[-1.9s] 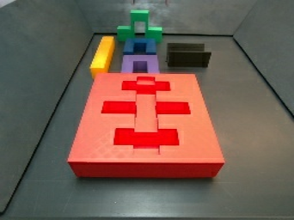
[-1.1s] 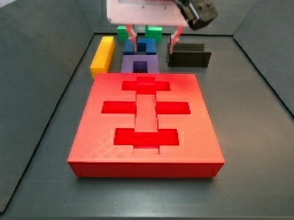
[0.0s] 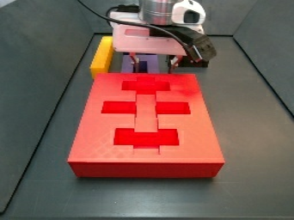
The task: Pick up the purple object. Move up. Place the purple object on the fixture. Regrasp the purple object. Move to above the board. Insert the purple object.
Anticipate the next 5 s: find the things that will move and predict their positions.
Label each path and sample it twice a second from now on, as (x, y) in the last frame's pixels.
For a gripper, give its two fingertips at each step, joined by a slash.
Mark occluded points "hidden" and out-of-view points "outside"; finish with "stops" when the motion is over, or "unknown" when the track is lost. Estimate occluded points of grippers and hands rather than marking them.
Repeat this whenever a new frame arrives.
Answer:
purple U-shaped block: (140, 68) (139, 67) (139, 67) (138, 67) (140, 65) (141, 57) (139, 51) (162, 38) (181, 25) (190, 24) (192, 29)
gripper: (169, 75)/(138, 73) (167, 77)/(137, 76) (159, 76)/(145, 76) (158, 77)/(145, 76) (159, 75)/(146, 74) (160, 66)/(146, 65) (160, 59)/(145, 59) (182, 43)/(167, 43) (205, 22)/(188, 23) (216, 20)/(200, 22) (214, 26)/(199, 27)

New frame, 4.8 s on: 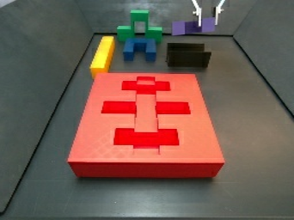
purple U-shaped block: (193, 27) (191, 33) (194, 36) (200, 33) (198, 36) (196, 43) (196, 44) stops
gripper: (215, 23)/(200, 25) (213, 31)/(198, 30) (217, 27)/(202, 28) (223, 24)/(208, 26) (220, 32)/(206, 32) (217, 39)/(203, 39) (230, 35)/(197, 33) (235, 44)/(201, 40) (236, 48)/(202, 45) (252, 45)/(212, 51) (250, 37)/(212, 44)

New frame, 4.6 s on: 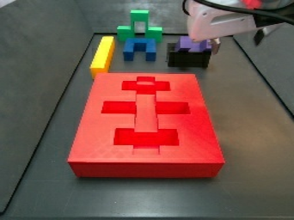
purple U-shaped block: (196, 45) (196, 45) (196, 45) (196, 45) (196, 45) (196, 45) (196, 45) (196, 45) (196, 45) (201, 29) (208, 6)
gripper: (256, 41)/(216, 49) (245, 39)/(209, 45) (233, 37)/(201, 41) (227, 38)/(198, 40) (226, 41)/(197, 43) (224, 43)/(196, 44) (216, 43)/(203, 44) (215, 43)/(202, 44) (216, 42)/(203, 43) (218, 33)/(205, 34) outside

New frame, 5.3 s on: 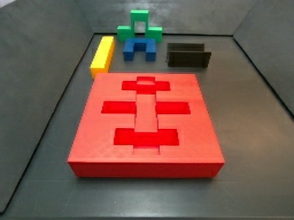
purple U-shaped block: hidden hidden hidden hidden hidden (156, 50) (160, 101) (152, 112) (159, 113) (159, 113) (153, 114)
gripper: outside outside outside outside outside (200, 41)/(169, 43) (199, 94)/(172, 96) (187, 102)/(162, 104) (195, 104)/(169, 105) (196, 105)/(170, 105) (191, 105)/(164, 105)

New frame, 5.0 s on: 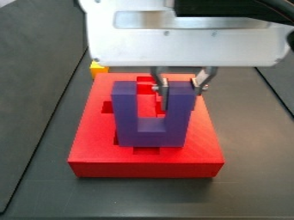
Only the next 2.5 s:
purple U-shaped block: (153, 114) (151, 99) (150, 98) (149, 103) (147, 116) (145, 129)
gripper: (191, 105)/(164, 105) (187, 86)/(158, 89) (195, 85)/(166, 88) (187, 90)/(159, 93) (179, 108)/(153, 111) (179, 120)/(155, 122)

